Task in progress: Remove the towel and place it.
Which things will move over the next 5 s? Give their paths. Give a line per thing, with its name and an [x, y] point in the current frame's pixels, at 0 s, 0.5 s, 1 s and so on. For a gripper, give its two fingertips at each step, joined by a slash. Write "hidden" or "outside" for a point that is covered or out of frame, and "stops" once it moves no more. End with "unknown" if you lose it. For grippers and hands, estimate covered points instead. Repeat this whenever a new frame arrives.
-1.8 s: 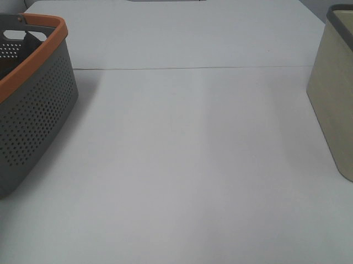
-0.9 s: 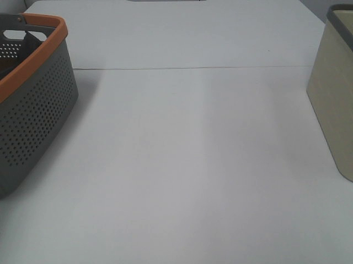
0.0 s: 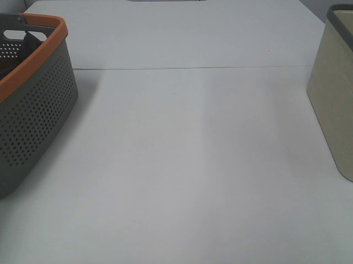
dark grey towel: [19, 59] [19, 59] [19, 59] [18, 60] [3, 71] [4, 65] [18, 38] [70, 45] [105, 53] [140, 61] [156, 65]
right gripper: outside outside outside outside outside outside outside outside outside [258, 63]/[259, 59] [216, 64]/[217, 60]

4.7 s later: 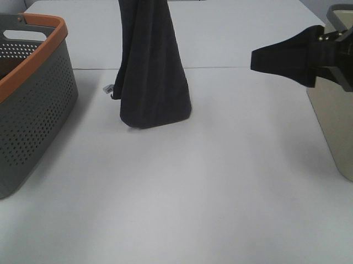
dark grey towel: [152, 64] [159, 66] [160, 66] [161, 65] [161, 64] [160, 63] [159, 62] stops
right gripper: [251, 62]/[252, 58] [186, 66]/[186, 62] [145, 70]/[145, 66] [97, 80]/[97, 76] [94, 97]/[101, 94] [109, 109]/[120, 105] [114, 111]/[126, 107] [113, 105]/[126, 103] [116, 103]/[128, 101] [120, 103]/[134, 101] [124, 102]/[138, 100]

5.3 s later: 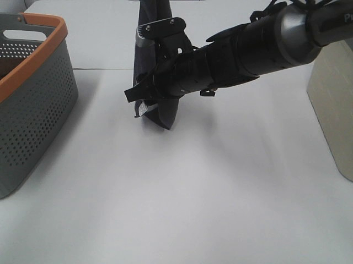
dark grey towel: [156, 63] [156, 63] [154, 64] [153, 65] [165, 78] [185, 68] [205, 55] [209, 48] [195, 47] [206, 35] [209, 37]
right gripper: [126, 97]/[139, 97] [116, 96]/[135, 98] [116, 101]/[134, 102] [124, 120]/[128, 118] [158, 143]/[164, 141] [202, 104]/[207, 101] [247, 55]/[250, 52] [271, 29]/[274, 26] outside outside outside

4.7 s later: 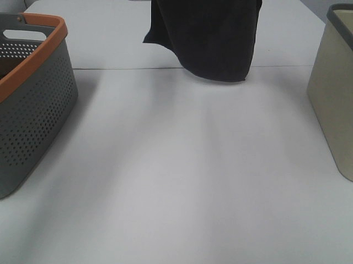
dark grey towel: [208, 30] [210, 44] [212, 75] [214, 99] [208, 111] [208, 129] [207, 134] [206, 139] [207, 142] [208, 145] [208, 145]
left gripper: outside [157, 17]/[161, 15] [150, 54]/[154, 53] [141, 91]/[145, 90] [123, 123]/[127, 122] [117, 145]/[120, 144] [112, 154]/[116, 153] [107, 159]/[115, 157] [99, 146]/[121, 149] [91, 128]/[128, 139] [82, 96]/[125, 107]
right gripper: outside [260, 32]/[264, 34] [267, 81]/[270, 82] [274, 119]/[277, 120] [279, 138]/[283, 139] [282, 171]/[287, 171] [280, 180]/[286, 180] [278, 188]/[290, 184] [275, 175]/[299, 172] [272, 157]/[308, 158] [283, 120]/[323, 122]

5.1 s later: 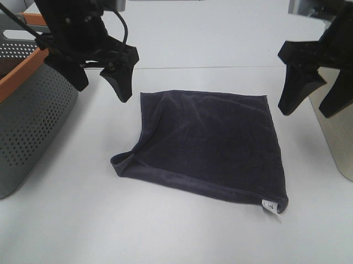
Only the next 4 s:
left gripper: [81, 91]/[125, 102] [5, 18]/[50, 33] outside outside outside outside outside outside outside
right gripper: [285, 114]/[325, 117] [340, 26]/[351, 28] outside outside outside outside outside outside outside

